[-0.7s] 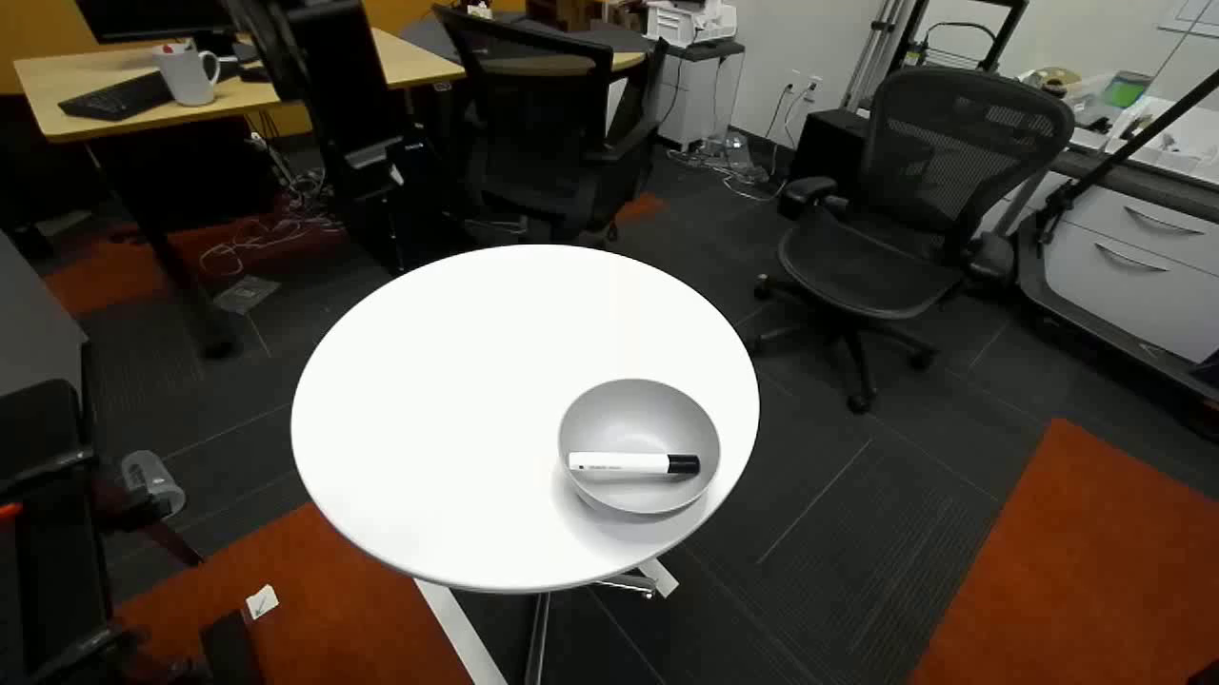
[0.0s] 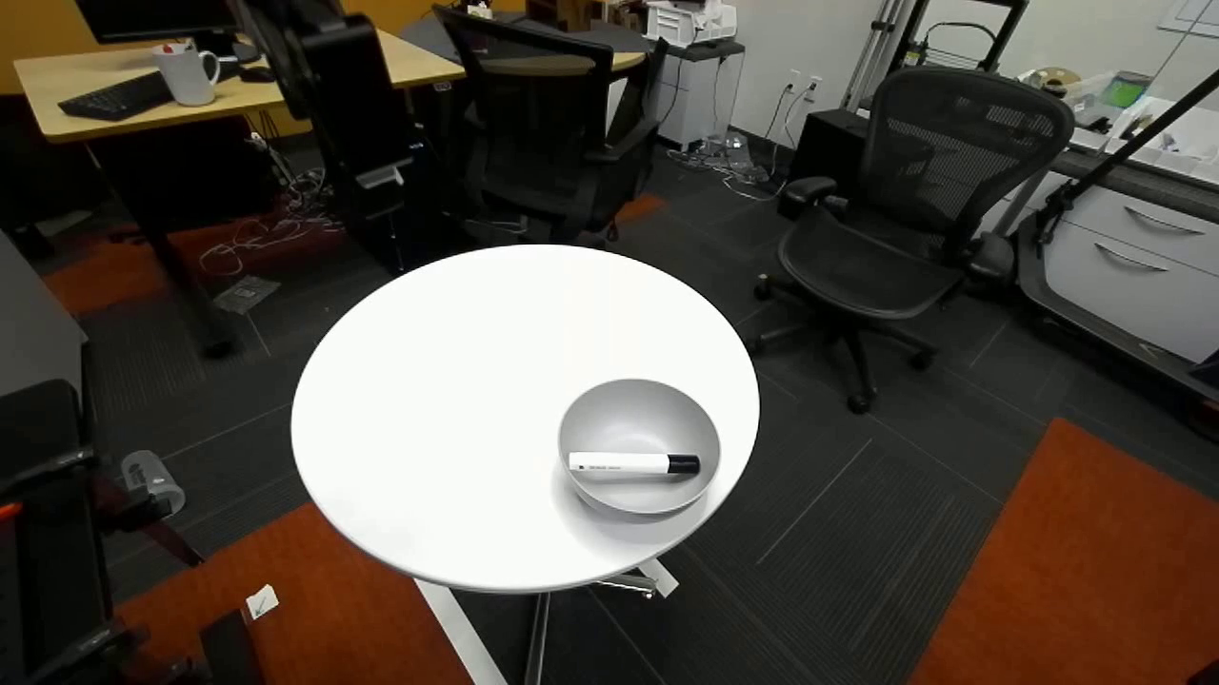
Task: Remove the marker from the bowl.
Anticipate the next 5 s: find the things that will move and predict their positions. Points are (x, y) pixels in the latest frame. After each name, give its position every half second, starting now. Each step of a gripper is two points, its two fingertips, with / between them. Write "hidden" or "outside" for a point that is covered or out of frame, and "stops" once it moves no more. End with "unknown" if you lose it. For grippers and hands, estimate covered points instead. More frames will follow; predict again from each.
white marker with black cap: (634, 464) (634, 464) (634, 464) (634, 464) (634, 464) (634, 464) (634, 465) (635, 467) (635, 459) (626, 394) (616, 330)
gripper: (388, 202)/(320, 117) (495, 285)/(440, 205) (588, 368)/(547, 290) (626, 433)/(589, 356) (633, 470)/(602, 396) (665, 480)/(636, 408) (685, 488)/(657, 420) (687, 484)/(666, 434) (688, 472)/(682, 456) (695, 439)/(688, 424) (706, 333)/(696, 321)

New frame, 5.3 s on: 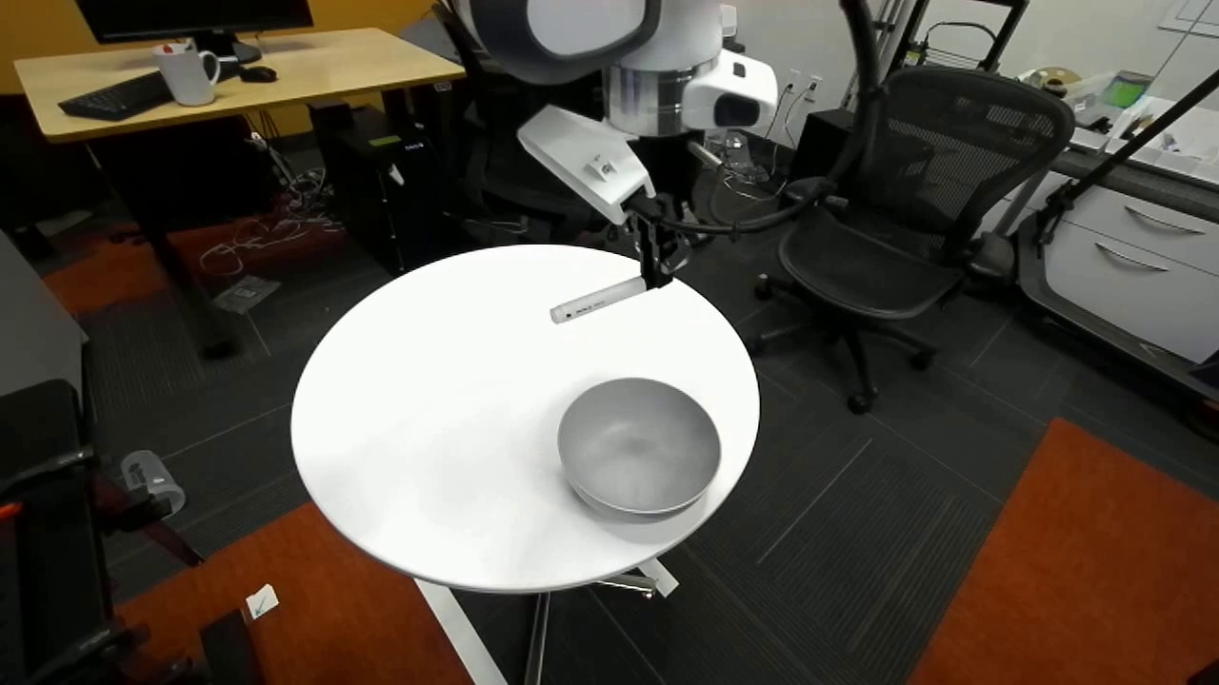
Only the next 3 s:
white marker with black cap: (611, 295) (550, 278) (548, 298) (570, 320) (571, 344) stops
gripper: (665, 283)/(654, 274) (587, 256)/(574, 249) (573, 281)/(559, 276) (589, 289)/(575, 287) (595, 285)/(559, 280) (597, 277)/(538, 269) (597, 279)/(538, 271)

